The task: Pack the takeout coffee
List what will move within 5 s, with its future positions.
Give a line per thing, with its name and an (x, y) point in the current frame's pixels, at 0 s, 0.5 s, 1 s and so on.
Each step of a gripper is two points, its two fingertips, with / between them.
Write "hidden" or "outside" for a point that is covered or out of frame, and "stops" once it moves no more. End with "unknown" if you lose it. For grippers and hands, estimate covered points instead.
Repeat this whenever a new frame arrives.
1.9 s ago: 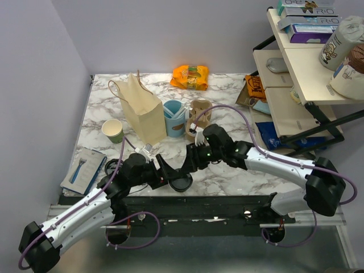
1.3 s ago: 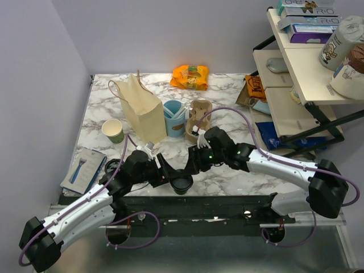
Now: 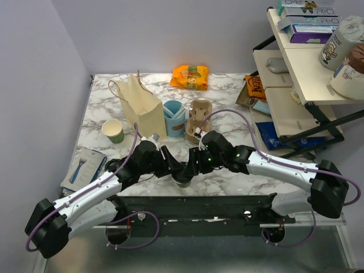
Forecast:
green coffee cup with black lid: (182, 175) (182, 173) (181, 172) (182, 171) (183, 170) (184, 169) (184, 167) (184, 166) stops
robot's left gripper: (175, 170)/(183, 166) (174, 163)/(188, 157) (166, 172)/(180, 166) (174, 169)/(179, 166) (174, 168)/(178, 166) (176, 166)/(180, 165) (171, 168)/(180, 164) (178, 164)/(178, 164) (161, 168)/(176, 163) (168, 169)/(178, 165) (179, 165)/(179, 165)
robot's right gripper: (184, 174)/(192, 172) (184, 171)/(194, 169) (184, 170)/(194, 168) (183, 170)/(194, 167) (182, 169)/(194, 167) (184, 167)/(196, 165) (185, 166)/(197, 164) (185, 163)/(198, 162) (188, 161)/(200, 159) stops

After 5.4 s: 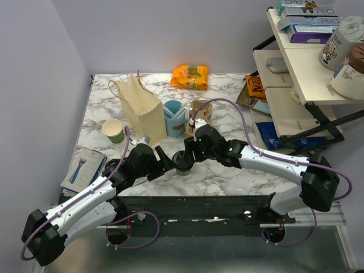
green coffee cup with black lid: (183, 163) (183, 162) (183, 162) (182, 161) (178, 160) (177, 161) (177, 161) (176, 161) (175, 161) (173, 161) (170, 162)
robot's left gripper: (164, 172)/(176, 165) (156, 172)/(172, 165) (160, 160)/(176, 153) (170, 161)/(179, 156) (168, 165)/(176, 160) (161, 169)/(174, 162) (157, 161)/(172, 154) (161, 160)/(175, 153) (166, 163)/(176, 157) (165, 165)/(173, 159) (157, 169)/(171, 161)
robot's right gripper: (186, 156)/(196, 151) (189, 156)/(204, 151) (188, 158)/(201, 157) (187, 160)/(192, 160) (184, 155)/(188, 154) (179, 153)/(190, 147) (185, 155)/(197, 153) (180, 157)/(190, 158) (179, 159)/(183, 159) (178, 156)/(179, 156) (174, 157)/(185, 150)

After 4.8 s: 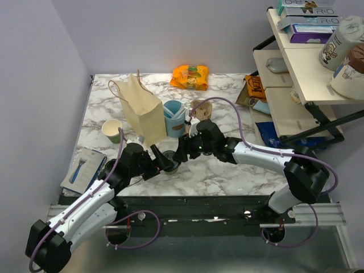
green coffee cup with black lid: (170, 162) (170, 162) (171, 161) (171, 160) (171, 159) (170, 158) (171, 158) (171, 159) (172, 159) (180, 157) (195, 154)
robot's left gripper: (160, 170)/(172, 163) (155, 161)/(169, 153) (156, 162)/(169, 155) (162, 158)/(167, 155) (163, 159)/(167, 155) (162, 159)/(166, 155) (160, 165)/(169, 157) (154, 164)/(168, 156) (152, 163)/(166, 156) (168, 162)/(177, 155) (186, 157)/(193, 154)
robot's right gripper: (173, 157)/(182, 152) (172, 153)/(186, 148) (173, 161)/(186, 159) (177, 159)/(179, 159) (176, 157)/(182, 157) (175, 154)/(181, 155) (175, 152)/(185, 152) (177, 142)/(194, 139) (197, 141)/(213, 136) (203, 148)/(220, 144) (207, 150)/(224, 147)

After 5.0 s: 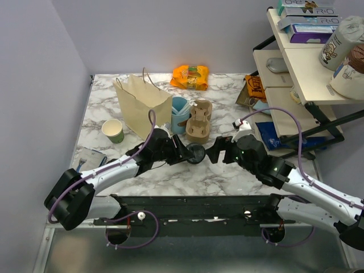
green coffee cup with black lid: (195, 154) (195, 152) (195, 156) (195, 158) (194, 159) (196, 162) (194, 162) (201, 157) (213, 146) (224, 140) (228, 139)
robot's left gripper: (186, 157)/(193, 154) (185, 157)/(192, 153) (184, 158)/(191, 154) (185, 156)/(192, 152) (175, 152)/(187, 147) (159, 162)/(172, 158) (151, 165)/(165, 159) stops
robot's right gripper: (207, 150)/(224, 147) (207, 151)/(225, 147) (194, 151)/(208, 148) (197, 155)/(201, 154) (191, 159)/(202, 152) (186, 157)/(196, 150) (192, 160)/(200, 155) (202, 156)/(205, 155) (222, 143)/(226, 143) (233, 140)/(235, 142) (239, 139)/(241, 141)

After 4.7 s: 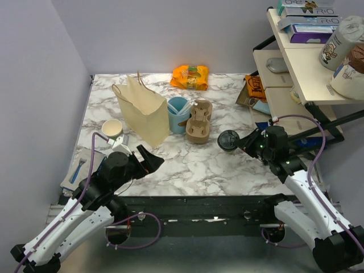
green coffee cup with black lid: (229, 141) (228, 138) (224, 145) (228, 159) (239, 169) (243, 169) stops
robot's right gripper: (237, 142)/(239, 144) (241, 140)/(243, 142) (228, 141)/(231, 142) (237, 166)/(240, 167) (247, 167)/(250, 169) (248, 164)/(258, 174) (249, 156)/(265, 163) (231, 164)/(247, 163) (197, 138)/(217, 135) (201, 119)/(214, 121) (202, 119)/(212, 121)

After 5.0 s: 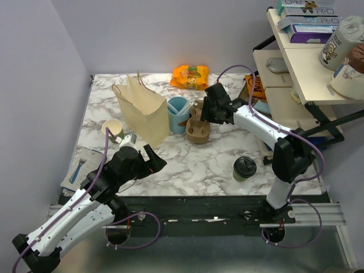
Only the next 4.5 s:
cardboard cup carrier: (199, 119) (199, 119) (199, 119) (198, 119) (198, 119) (197, 118) (198, 117) (201, 111) (192, 147) (196, 173)
robot's left gripper: (150, 168)/(165, 162) (150, 168)/(165, 162) (149, 168)/(164, 162) (150, 168)/(165, 162) (150, 168)/(165, 162) (150, 169)/(165, 163) (150, 169)/(165, 163) (150, 169)/(164, 163) (148, 170)/(162, 164) (132, 162)/(147, 153)
robot's right gripper: (202, 119)/(212, 121) (202, 120)/(211, 122) (201, 122)/(210, 123) (202, 124)/(210, 126) (203, 124)/(209, 125) (204, 123)/(207, 123) (206, 123)/(206, 123) (210, 112)/(210, 112) (206, 146)/(206, 146) (207, 177)/(209, 177)

